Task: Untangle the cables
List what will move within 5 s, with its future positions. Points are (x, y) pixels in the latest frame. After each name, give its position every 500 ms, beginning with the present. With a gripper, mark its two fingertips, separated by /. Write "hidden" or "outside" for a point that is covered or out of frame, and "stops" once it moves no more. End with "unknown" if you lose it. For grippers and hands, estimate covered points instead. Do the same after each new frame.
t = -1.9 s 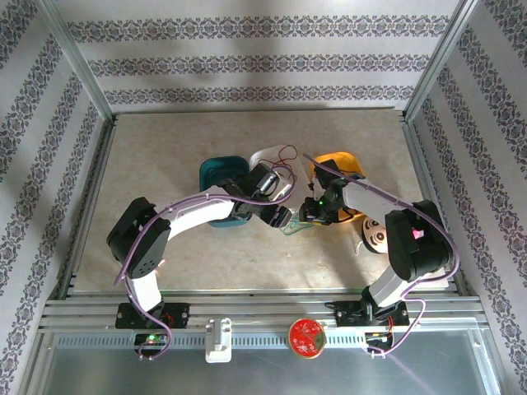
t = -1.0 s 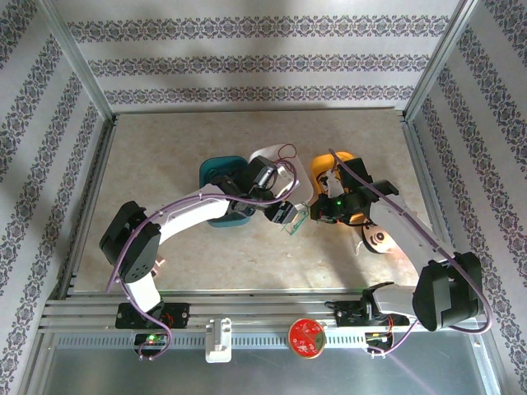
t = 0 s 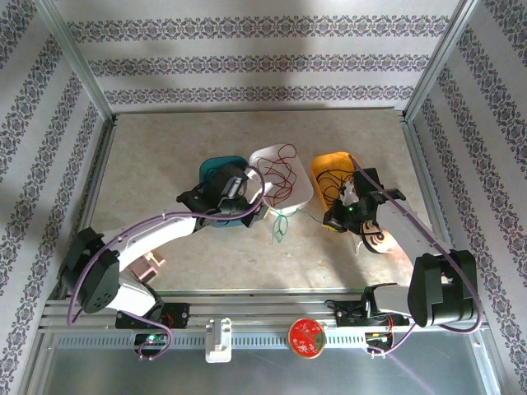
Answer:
green cable: (281, 221) (284, 220) (285, 219) (282, 215) (280, 211) (279, 206) (279, 193) (272, 165) (271, 171) (278, 180) (280, 180)
robot's left gripper: (267, 208)/(267, 209) (257, 206)/(257, 207) (271, 212)/(271, 213) (271, 213)/(272, 213) (270, 198)/(270, 199) (272, 196)/(272, 196) (269, 189)/(269, 189) (254, 167)/(255, 168) (257, 177)/(258, 178) (264, 181)/(264, 182) (264, 182)/(264, 182)
robot's right gripper: (324, 224)/(324, 224) (330, 224)/(333, 226) (303, 218)/(313, 218) (295, 220)/(305, 220) (314, 210)/(324, 213) (295, 217)/(305, 217) (295, 218)/(304, 218) (306, 218)/(315, 219) (292, 183)/(302, 184) (275, 167)/(284, 169) (301, 172)/(310, 178)

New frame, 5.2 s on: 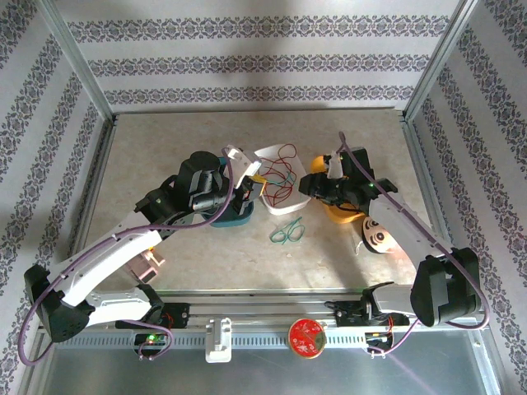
green cable: (280, 179) (281, 183) (280, 179) (253, 170) (226, 160) (222, 182) (218, 191) stops
green cable: (287, 231) (287, 231) (287, 231) (287, 231) (287, 231) (287, 231) (287, 231) (287, 231) (285, 228) (279, 221) (265, 212)
robot's left gripper: (264, 182)/(265, 182) (266, 184)/(267, 185) (276, 189)/(276, 190) (266, 179)/(267, 180) (222, 167)/(222, 167) (215, 188)/(236, 189) (204, 168)/(232, 169) (231, 185)/(257, 192) (229, 182)/(256, 190) (225, 180)/(253, 187) (183, 180)/(213, 174)
robot's right gripper: (299, 187)/(308, 192) (293, 196)/(293, 196) (272, 200)/(272, 200) (270, 191)/(278, 191) (299, 182)/(309, 186) (298, 188)/(310, 191) (296, 213)/(310, 214) (290, 225)/(303, 224) (288, 235)/(299, 232) (297, 228)/(297, 228) (255, 190)/(256, 190)

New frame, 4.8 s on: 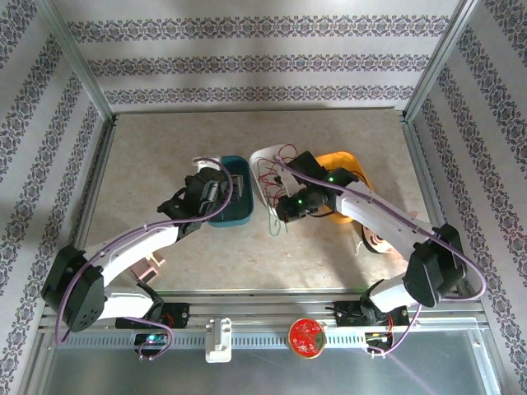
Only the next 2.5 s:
green cable: (276, 216) (248, 205) (226, 195) stops
robot's left gripper: (204, 177)/(234, 178) (179, 184)/(209, 177) (163, 190)/(194, 182) (137, 203)/(166, 198) (147, 185)/(176, 182) (153, 187)/(181, 186)
robot's right gripper: (280, 215)/(280, 215) (236, 183)/(246, 181) (333, 169)/(350, 172) (355, 189)/(385, 194) (350, 182)/(379, 185) (346, 180)/(375, 183)

